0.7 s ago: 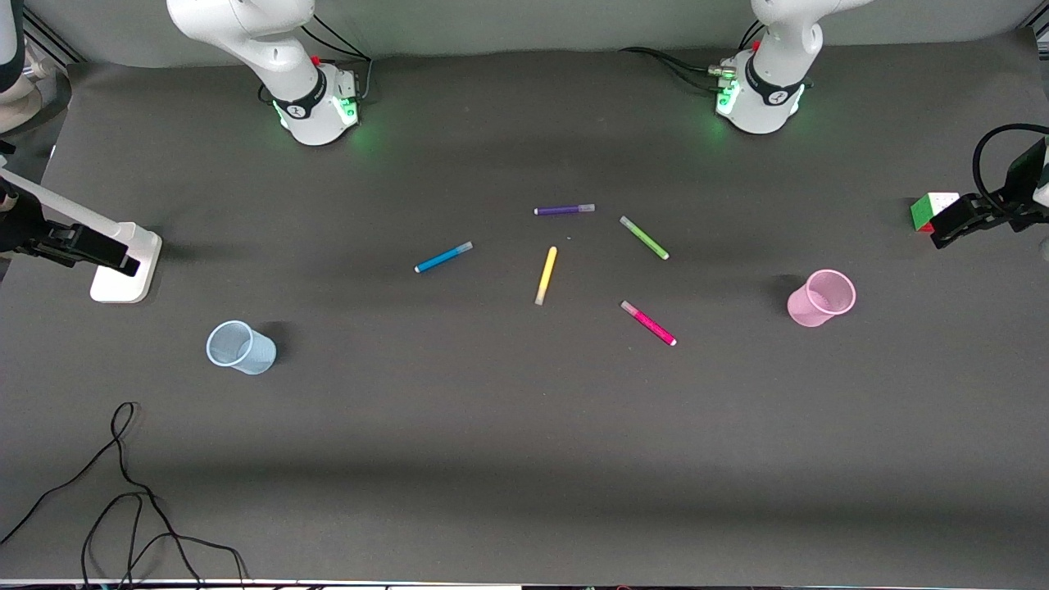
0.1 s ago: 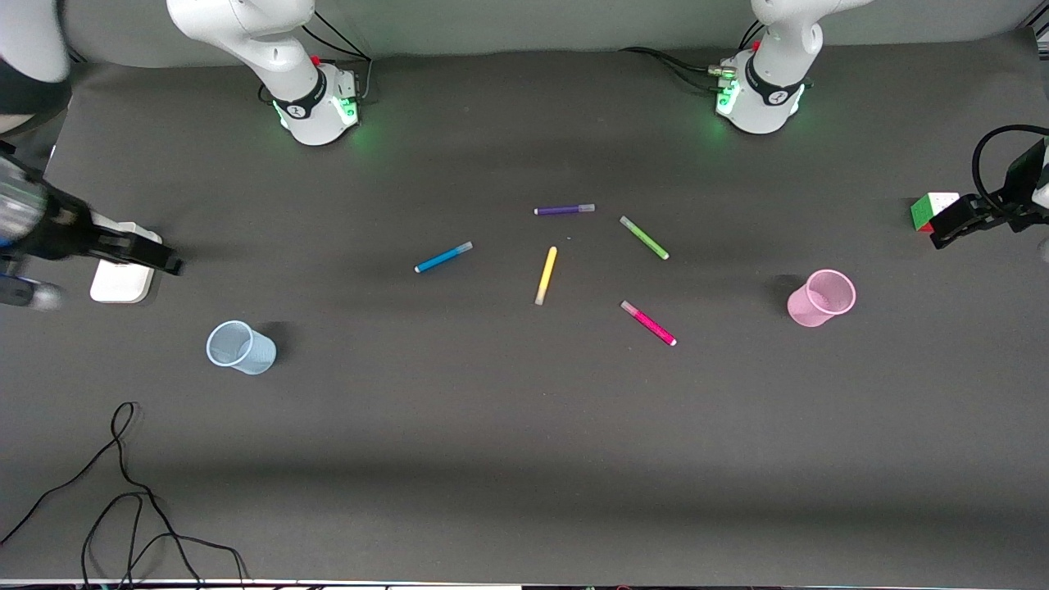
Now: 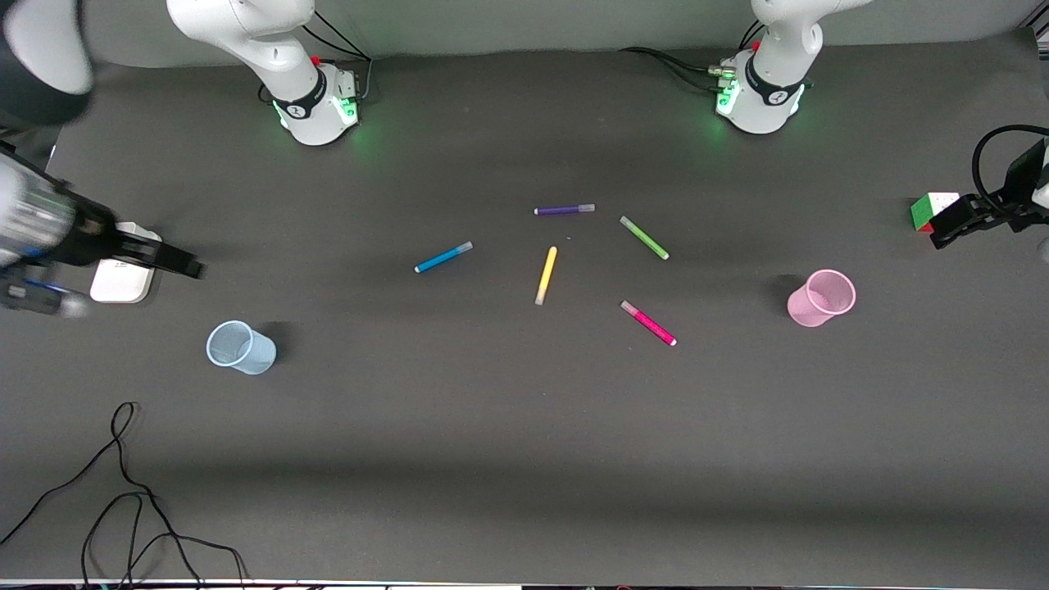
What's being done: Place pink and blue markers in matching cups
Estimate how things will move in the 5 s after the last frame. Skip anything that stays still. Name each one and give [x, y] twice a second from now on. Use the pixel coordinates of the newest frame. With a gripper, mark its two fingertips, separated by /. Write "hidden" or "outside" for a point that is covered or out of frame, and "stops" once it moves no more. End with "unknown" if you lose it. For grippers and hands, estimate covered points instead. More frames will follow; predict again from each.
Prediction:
blue marker: [443, 257] [443, 257] [443, 257] [443, 257] [442, 257] [441, 256] [440, 263] [381, 295] [262, 336] [197, 353] [212, 348]
pink marker: [649, 323] [649, 323] [649, 323] [649, 323] [649, 323] [649, 323] hidden hidden [760, 317] [888, 293] [873, 282]
robot's left gripper: [938, 243]/[1009, 227] [919, 252]/[987, 238] [848, 274]/[906, 263] [748, 308]/[797, 287] [663, 321]/[701, 294] [631, 318]/[661, 295] [622, 319]/[643, 302] [631, 317]/[636, 312] [737, 303]/[743, 296] [879, 278]/[884, 270] [866, 272]/[869, 265]
robot's right gripper: [147, 260]/[199, 272] [297, 271]/[335, 293] [389, 262]/[418, 291] [403, 251]/[428, 280] [409, 253]/[427, 276] [420, 263]/[424, 269] [421, 273]/[425, 278] [367, 306]/[372, 311] [228, 346]/[236, 348] [171, 363]/[180, 363] [182, 352]/[194, 353]

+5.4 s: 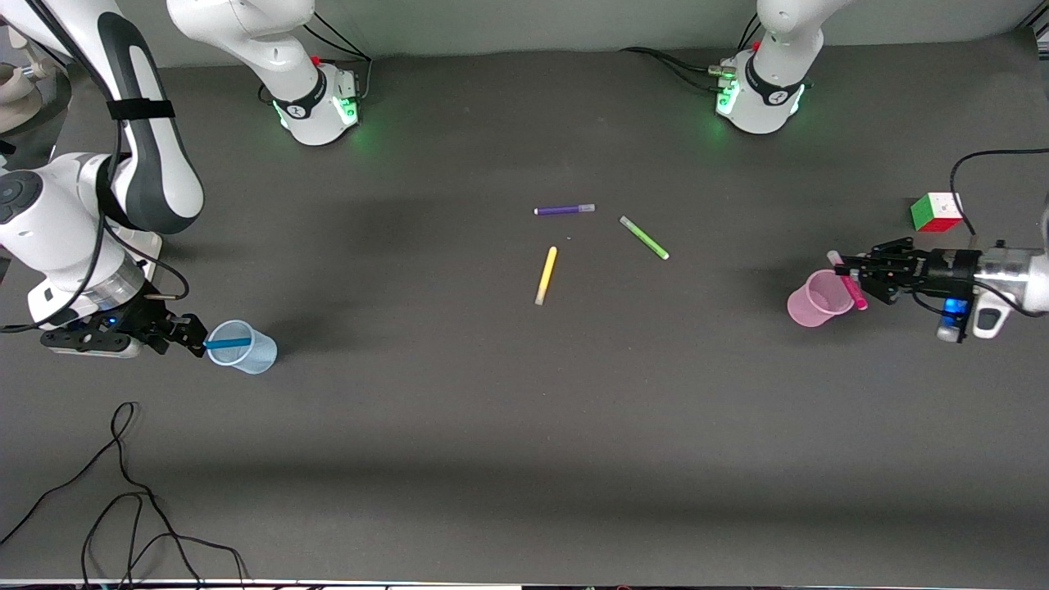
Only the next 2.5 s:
pink marker: [847, 280] [830, 274] [823, 280] [817, 290] stops
robot's left gripper: [835, 269]/[838, 263] [820, 264]/[822, 258] [818, 267]/[822, 255] [864, 289]/[882, 263] [933, 267]/[981, 246] [917, 227]/[978, 210]
robot's right gripper: [166, 350]/[199, 353] [147, 329]/[198, 334] [118, 266]/[175, 268] [118, 253]/[177, 253] [117, 249]/[176, 249] [106, 240]/[165, 240]

